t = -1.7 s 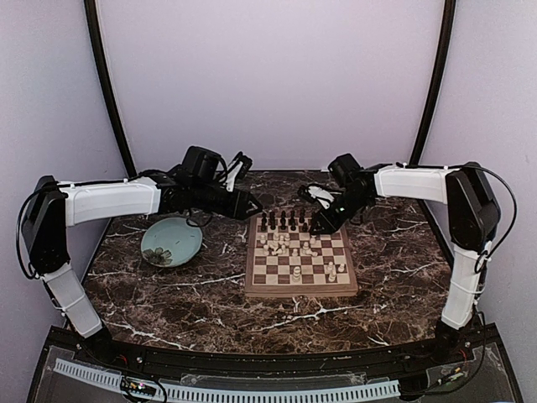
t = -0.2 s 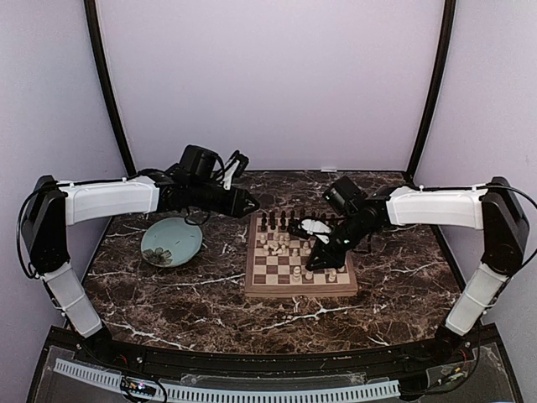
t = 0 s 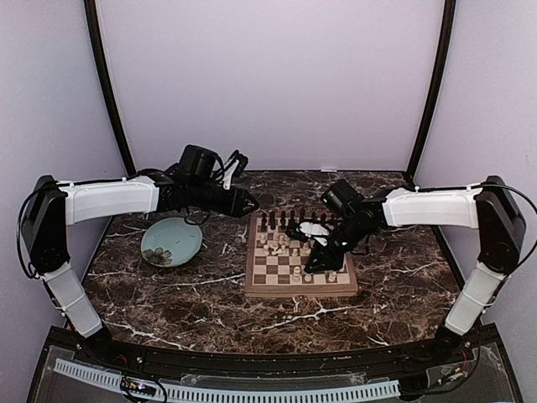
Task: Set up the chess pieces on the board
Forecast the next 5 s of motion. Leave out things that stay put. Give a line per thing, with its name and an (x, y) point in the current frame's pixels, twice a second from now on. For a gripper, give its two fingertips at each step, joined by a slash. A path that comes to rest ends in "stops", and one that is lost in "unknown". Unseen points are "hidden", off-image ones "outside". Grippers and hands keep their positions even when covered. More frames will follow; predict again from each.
robot's left gripper: (247, 203)/(257, 206) (246, 203)/(257, 205) (246, 203)/(257, 205) (246, 203)/(257, 205) (247, 203)/(257, 205) (247, 203)/(257, 205) (248, 204)/(258, 206) (250, 204)/(260, 207) (251, 204)/(261, 206) (255, 207)/(264, 210) (285, 225)/(293, 230)
robot's right gripper: (306, 271)/(307, 267) (306, 272)/(307, 267) (307, 272)/(309, 265) (305, 240)/(310, 233) (304, 244)/(309, 237) (305, 245)/(308, 242) (306, 240)/(308, 237) (306, 240)/(308, 237) (306, 243)/(308, 240) (306, 250)/(310, 243) (335, 235)/(339, 227)

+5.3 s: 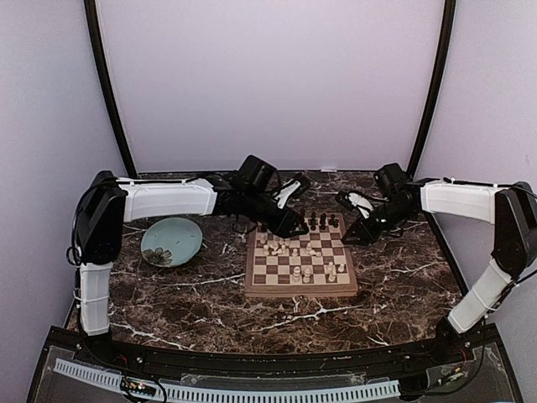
stout white chess piece: (313, 251) (313, 251) (311, 251) (313, 249) (315, 242) (317, 240) (319, 238) (318, 239) (316, 241) (318, 236) (314, 236)
robot's left gripper: (299, 225)/(307, 232) (303, 240)/(312, 245) (306, 241)/(311, 244) (308, 241)/(312, 242) (311, 234)/(314, 234) (316, 231)/(320, 231) (315, 231)/(318, 231) (314, 233)/(317, 232) (313, 234)/(316, 234) (315, 228)/(318, 228) (308, 227)/(309, 230)
robot's right gripper: (343, 241)/(348, 234) (341, 238)/(346, 232) (341, 238)/(345, 232) (338, 241)/(343, 235) (324, 243)/(329, 234) (325, 240)/(329, 233) (325, 236)/(329, 230) (326, 236)/(330, 229) (328, 234)/(333, 228) (331, 231)/(335, 226) (329, 232)/(331, 228)

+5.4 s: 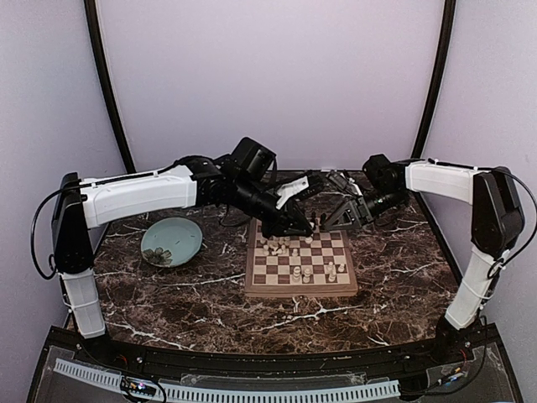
stout white chess piece: (311, 236) (313, 239) (315, 243) (316, 246) (316, 249) (315, 249) (315, 249) (315, 249) (315, 249) (340, 247) (347, 268)
slender white chess piece: (281, 240) hidden hidden hidden hidden hidden hidden hidden hidden (281, 240) (278, 224)
robot's left gripper: (310, 230)/(311, 234) (319, 239)/(319, 243) (320, 240)/(321, 244) (320, 240)/(320, 244) (319, 241)/(319, 245) (318, 241)/(319, 246) (319, 242)/(319, 246) (319, 242)/(319, 246) (319, 242)/(319, 246) (288, 244)/(290, 247) (277, 217)/(279, 219)
robot's right gripper: (326, 227)/(324, 227) (320, 230)/(317, 230) (319, 232)/(317, 232) (318, 232)/(318, 232) (324, 222)/(323, 221) (321, 236)/(319, 235) (318, 239)/(316, 238) (317, 236)/(315, 236) (317, 233)/(317, 233) (342, 230)/(343, 227) (347, 262)/(348, 258)

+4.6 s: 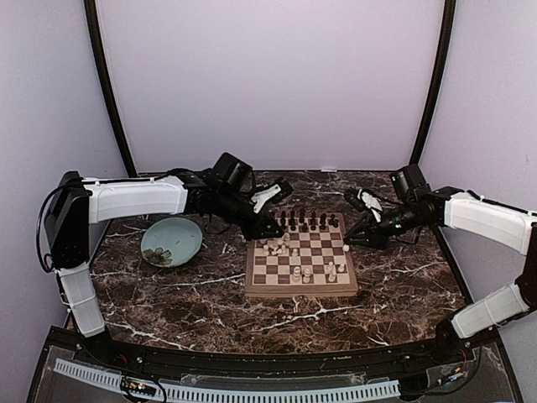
stout white chess piece: (346, 247) (346, 268) (345, 271) stops
slender white chess piece: (281, 240) (278, 224) (276, 221) (275, 221) (275, 220) (277, 219) (278, 217) (290, 211) (303, 207) stops
robot's left gripper: (281, 232)/(283, 235) (276, 217)/(279, 219) (275, 212)/(277, 215) (274, 211)/(277, 213) (274, 211)/(277, 213) (274, 211)/(276, 213) (277, 207)/(280, 209) (290, 197)/(292, 199) (300, 197)/(302, 198) (301, 197)/(303, 198) (304, 203)/(306, 204)
robot's right gripper: (345, 241)/(346, 238) (346, 263)/(347, 259) (343, 269)/(344, 265) (341, 273)/(341, 269) (340, 274)/(341, 268) (340, 275)/(342, 267) (337, 243)/(340, 233) (326, 226)/(331, 213) (311, 228)/(315, 213) (305, 227)/(307, 214) (303, 219)/(305, 210)

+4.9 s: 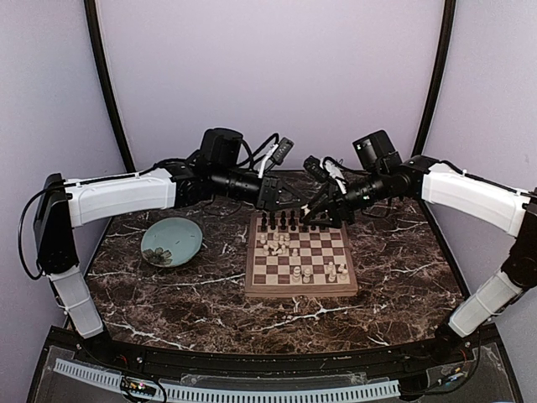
slender white chess piece: (305, 208) (305, 209) (305, 209) (293, 256) (271, 266) (242, 269) (212, 272) hidden hidden hidden hidden
robot's left gripper: (304, 201)/(306, 202) (304, 202)/(308, 204) (304, 201)/(307, 202) (284, 210)/(287, 212) (269, 230)/(274, 233) (262, 263)/(273, 265) (260, 267)/(270, 269) (213, 246)/(228, 246) (181, 284)/(199, 281) (173, 285)/(190, 282) (166, 275)/(186, 272)
robot's right gripper: (304, 222)/(306, 210) (303, 216)/(304, 212) (303, 216)/(303, 211) (342, 206)/(345, 196) (344, 218)/(347, 211) (343, 220)/(347, 213) (344, 224)/(348, 216) (344, 224)/(348, 216) (341, 226)/(345, 218) (339, 229)/(343, 221) (339, 231)/(342, 223)

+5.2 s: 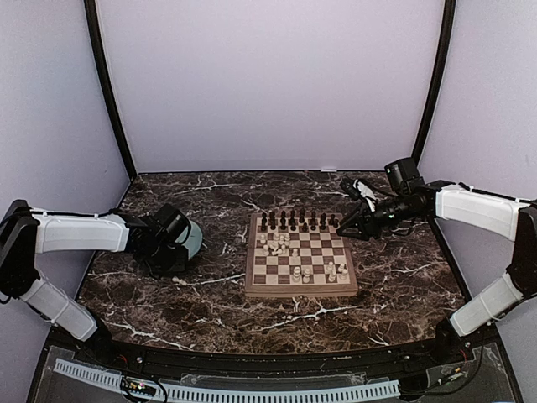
slender white chess piece: (179, 280) hidden hidden hidden hidden hidden hidden (178, 314) hidden hidden hidden
robot's left gripper: (168, 269)/(187, 269) (179, 271)/(197, 276) (178, 281)/(195, 287) (167, 275)/(189, 278) (154, 306)/(172, 306) (162, 316)/(180, 323) (170, 317)/(183, 322) (172, 308)/(190, 317) (176, 315)/(188, 321) (179, 323)/(185, 326) (207, 285)/(212, 288)
robot's right gripper: (338, 233)/(341, 225) (338, 233)/(341, 225) (338, 234)/(341, 225) (337, 236)/(340, 228) (333, 243)/(335, 234) (332, 245)/(335, 236) (332, 245)/(335, 236) (333, 245)/(335, 237) (333, 245)/(335, 236) (332, 245)/(334, 237) (327, 235)/(329, 227)

